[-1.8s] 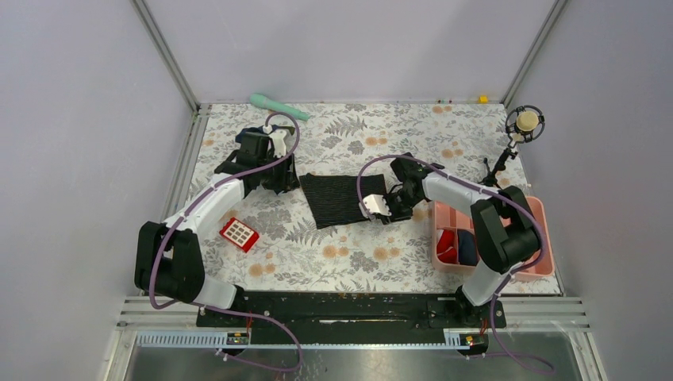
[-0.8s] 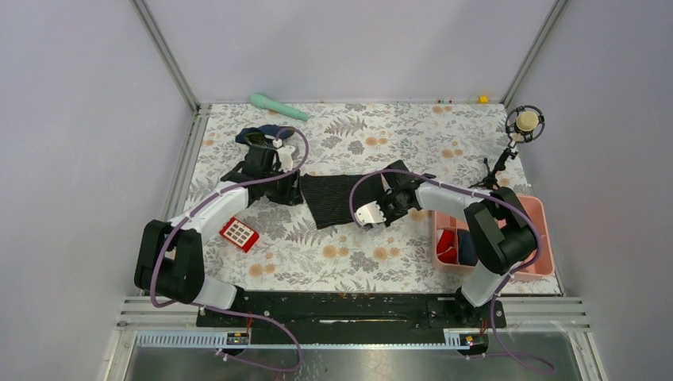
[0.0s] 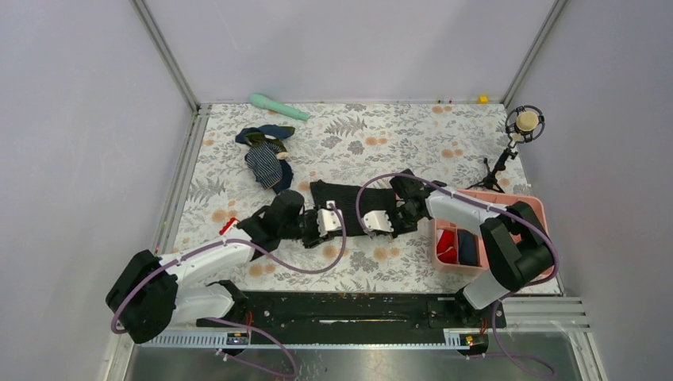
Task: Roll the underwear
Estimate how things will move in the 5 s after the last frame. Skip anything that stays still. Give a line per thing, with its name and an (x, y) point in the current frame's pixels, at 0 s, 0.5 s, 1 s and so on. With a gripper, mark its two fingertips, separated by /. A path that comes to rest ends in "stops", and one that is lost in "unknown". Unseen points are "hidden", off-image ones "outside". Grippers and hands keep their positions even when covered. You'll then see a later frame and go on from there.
robot's left gripper: (332, 227)/(334, 237) (337, 231)/(339, 240) (341, 234)/(342, 242) (344, 239)/(344, 245) (341, 237)/(341, 244) (342, 242)/(342, 248) (342, 246)/(341, 250) (340, 244)/(339, 245) (335, 229)/(335, 230) (333, 218)/(333, 218) (332, 192)/(332, 192)
robot's right gripper: (394, 230)/(394, 230) (398, 235)/(398, 235) (405, 233)/(405, 233) (405, 233)/(405, 233) (405, 233)/(405, 233) (405, 233)/(405, 233) (404, 232)/(404, 232) (404, 232)/(404, 232) (400, 227)/(400, 227) (400, 222)/(400, 222) (397, 203)/(397, 203)

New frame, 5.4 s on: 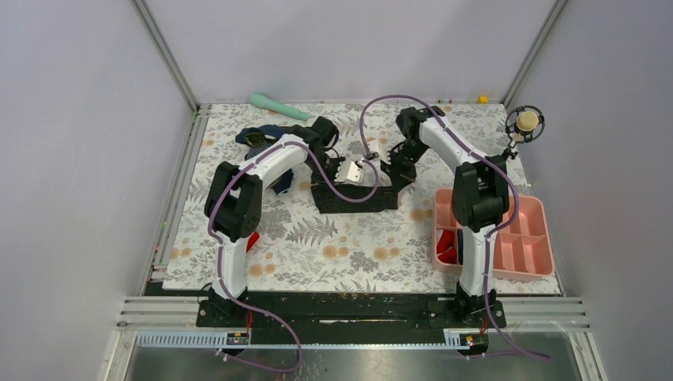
black striped underwear: (356, 197) (355, 193) (357, 206) (357, 212) (358, 207) (359, 204) (361, 209) (364, 216) stops
robot's left gripper: (332, 186)/(332, 187) (331, 187)/(331, 187) (324, 217)/(324, 217) (329, 202)/(329, 202) (333, 186)/(333, 186) (334, 185)/(334, 185) (331, 211)/(331, 211) (335, 246)/(334, 246) (336, 241)/(335, 245) stops
robot's right gripper: (394, 192)/(394, 192) (388, 183)/(388, 183) (398, 227)/(398, 227) (393, 210)/(393, 210) (396, 201)/(396, 201) (397, 196)/(397, 196) (402, 210)/(402, 210) (403, 227)/(403, 227) stops

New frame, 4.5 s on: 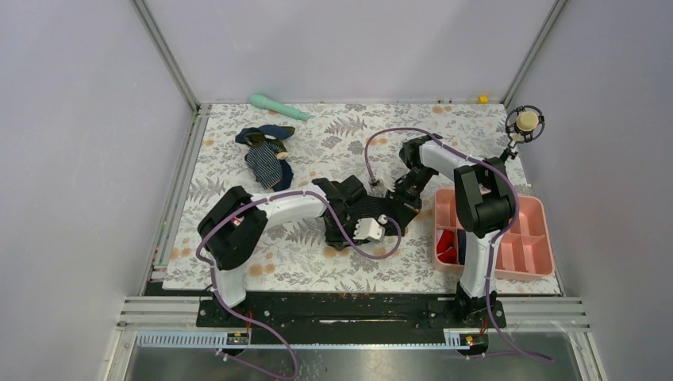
black striped underwear: (367, 217) (367, 217) (366, 216) (362, 206) (358, 198) (356, 194) (356, 190) (357, 186) (357, 185) (357, 186) (357, 192)
robot's left gripper: (342, 242)/(341, 249) (341, 243)/(340, 246) (335, 237)/(335, 238) (339, 205)/(339, 205) (337, 189)/(337, 190) (336, 186)/(336, 186) (340, 178)/(339, 178) (339, 165)/(339, 172) (327, 144)/(341, 155) (325, 179)/(344, 178) (325, 194)/(342, 189)
robot's right gripper: (402, 227)/(402, 227) (401, 227)/(401, 227) (401, 225)/(401, 225) (396, 210)/(396, 210) (396, 200)/(396, 200) (394, 190)/(394, 190) (394, 182)/(394, 182) (394, 175)/(397, 173) (387, 168)/(398, 163) (384, 175)/(396, 171) (382, 186)/(395, 186)

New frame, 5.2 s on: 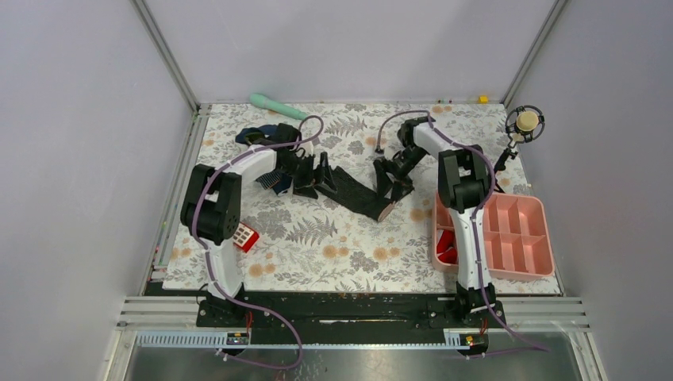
black striped underwear: (356, 195) (345, 197) (341, 196) (340, 195) (338, 195) (335, 194) (333, 195) (332, 196) (331, 194) (330, 205) (334, 226)
robot's left gripper: (318, 196)/(336, 190) (314, 220)/(332, 209) (327, 226)/(342, 221) (340, 235)/(349, 230) (341, 229)/(347, 224) (338, 226)/(339, 226) (335, 229)/(336, 228) (336, 228)/(337, 227) (335, 226)/(335, 224) (317, 220)/(328, 204) (293, 217)/(304, 208)
robot's right gripper: (377, 202)/(390, 205) (360, 227)/(374, 233) (361, 228)/(364, 230) (358, 227)/(360, 229) (357, 227)/(359, 229) (358, 222)/(369, 228) (354, 242)/(355, 218) (346, 239)/(344, 218) (342, 233)/(341, 223) (333, 227)/(332, 222) (346, 264)/(345, 261)

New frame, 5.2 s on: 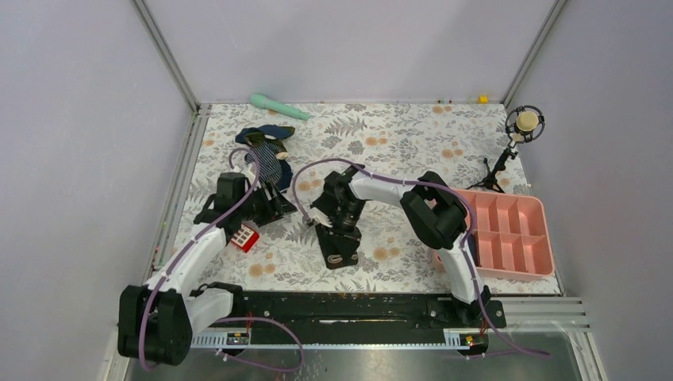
robot's left gripper: (283, 215)/(296, 208) (318, 229)/(326, 245) (335, 256)/(335, 267) (338, 263)/(336, 275) (338, 250)/(335, 262) (338, 250)/(337, 251) stops
robot's right gripper: (346, 261)/(345, 259) (344, 256)/(345, 255) (342, 255)/(344, 255) (341, 255)/(342, 256) (342, 255)/(343, 255) (342, 249)/(345, 251) (339, 194)/(349, 190) (391, 189)/(412, 171) (389, 253)/(392, 235) (357, 260)/(355, 237) (344, 257)/(343, 244)

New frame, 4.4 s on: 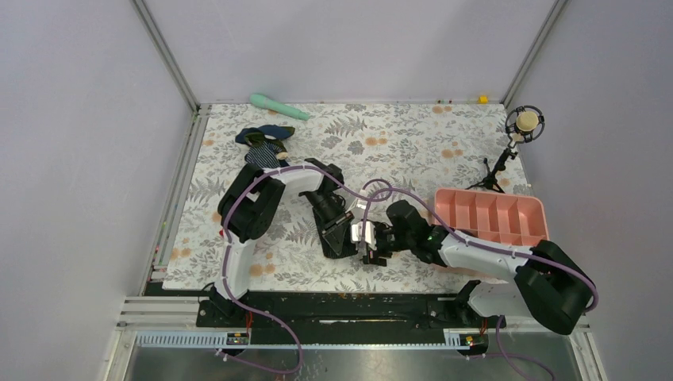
robot's left gripper: (340, 253)/(340, 253) (338, 252)/(339, 252) (322, 234)/(330, 234) (311, 208)/(320, 216) (328, 244)/(328, 259) (337, 253)/(334, 266) (341, 249)/(341, 251) (339, 254)/(338, 257) (342, 255)/(341, 258) (340, 253)/(340, 255) (336, 255)/(336, 257)
robot's right gripper: (360, 259)/(358, 238) (346, 260)/(344, 243) (342, 253)/(342, 248) (348, 255)/(349, 252) (347, 255)/(348, 254) (346, 256)/(348, 256) (349, 253)/(351, 253) (344, 221)/(356, 218) (392, 190)/(413, 164) (382, 272)/(382, 248) (351, 267)/(349, 243)

